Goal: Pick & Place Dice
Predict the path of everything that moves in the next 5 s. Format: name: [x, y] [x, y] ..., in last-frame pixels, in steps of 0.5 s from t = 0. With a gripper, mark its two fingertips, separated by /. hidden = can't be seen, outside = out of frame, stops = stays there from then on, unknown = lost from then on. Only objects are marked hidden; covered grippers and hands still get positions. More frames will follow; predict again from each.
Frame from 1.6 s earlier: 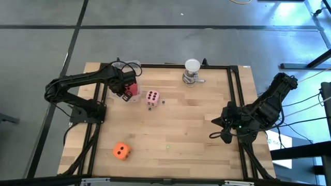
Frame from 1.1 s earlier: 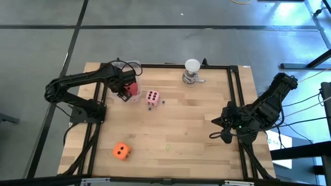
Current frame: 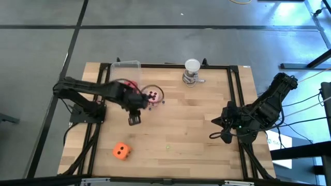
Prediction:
robot's left gripper: [139, 108]/[140, 113] [142, 119]/[142, 126] [140, 120]/[141, 127] [138, 120]/[139, 126] [141, 119]/[143, 125] [141, 120]/[142, 126] [140, 121]/[142, 127] [140, 122]/[141, 127] [141, 127]/[141, 127] [154, 126]/[154, 126] [165, 101]/[165, 101]

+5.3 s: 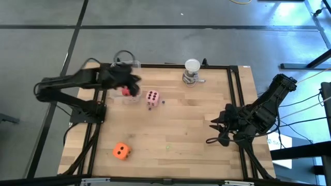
robot's left gripper: [140, 77]/[140, 78] [118, 75]/[118, 75] [118, 73]/[118, 74] [119, 74]/[119, 74] [118, 73]/[119, 74] [116, 71]/[120, 75] [117, 70]/[122, 74] [126, 73]/[129, 78] [128, 87]/[128, 94] [126, 124]/[126, 129] [109, 149]/[107, 153]
robot's right gripper: [210, 126]/[211, 122] [208, 118]/[209, 115] [204, 117]/[206, 114] [204, 117]/[206, 114] [204, 117]/[206, 114] [204, 117]/[206, 114] [204, 117]/[206, 114] [204, 116]/[206, 113] [202, 113]/[204, 110] [202, 115]/[203, 111] [199, 115]/[201, 112]

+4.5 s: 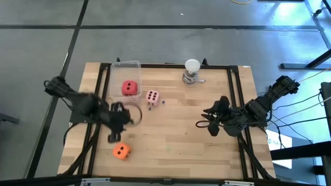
large orange die: [122, 151] [122, 151] [122, 151] [122, 151] [123, 148] [131, 131] [134, 123] stops
robot's left gripper: [126, 124]/[126, 129] [109, 149]/[107, 153] [110, 158]/[107, 161] [113, 164]/[113, 165] [114, 155]/[114, 155] [124, 139]/[124, 139] [129, 132]/[129, 132] [127, 125]/[127, 129] [129, 121]/[131, 132] [134, 119]/[134, 131] [134, 120]/[133, 131]
robot's right gripper: [202, 115]/[203, 111] [199, 115]/[201, 112] [194, 113]/[196, 110] [194, 115]/[195, 111] [194, 118]/[195, 115] stops

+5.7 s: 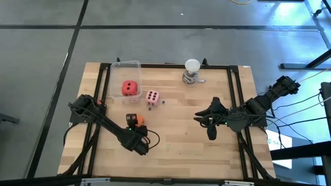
large orange die: [136, 122] [138, 120] [140, 109] [135, 86] [123, 63] [127, 66] [127, 72] [124, 78] stops
robot's left gripper: [133, 121]/[133, 127] [137, 123]/[137, 129] [138, 113]/[140, 117] [133, 86]/[133, 86] [118, 63]/[118, 63] [121, 63]/[121, 63] [124, 71]/[124, 71] [124, 76]/[124, 76] [124, 79]/[124, 79] [123, 76]/[123, 76] [121, 73]/[124, 77]

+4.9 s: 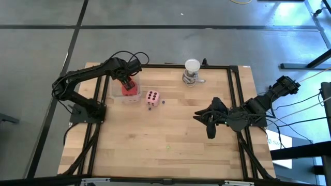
robot's left gripper: [121, 73]/[124, 77] [122, 73]/[127, 78] [134, 86]/[135, 91] [140, 107]/[139, 114] stops
robot's right gripper: [193, 117]/[195, 113] [193, 110]/[195, 107] [178, 102]/[180, 99] [166, 107]/[169, 102] [162, 108]/[167, 101] [162, 106]/[166, 100] [162, 104]/[166, 98] [162, 103]/[166, 97] [162, 104]/[166, 99] [164, 102]/[165, 101] [164, 109]/[165, 108]

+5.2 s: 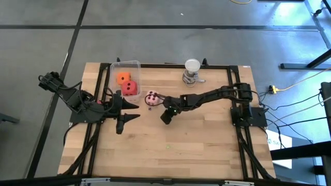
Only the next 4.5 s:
robot's left gripper: [139, 108]/[140, 116] [139, 108]/[140, 115] [143, 108]/[143, 117] [158, 111]/[158, 126] [164, 114]/[165, 129] [166, 113]/[166, 126] [167, 117]/[167, 125] [167, 120]/[167, 126] [167, 121]/[167, 127] [167, 122]/[167, 125]
robot's right gripper: [165, 115]/[165, 114] [163, 123]/[164, 122] [162, 119]/[162, 118] stops

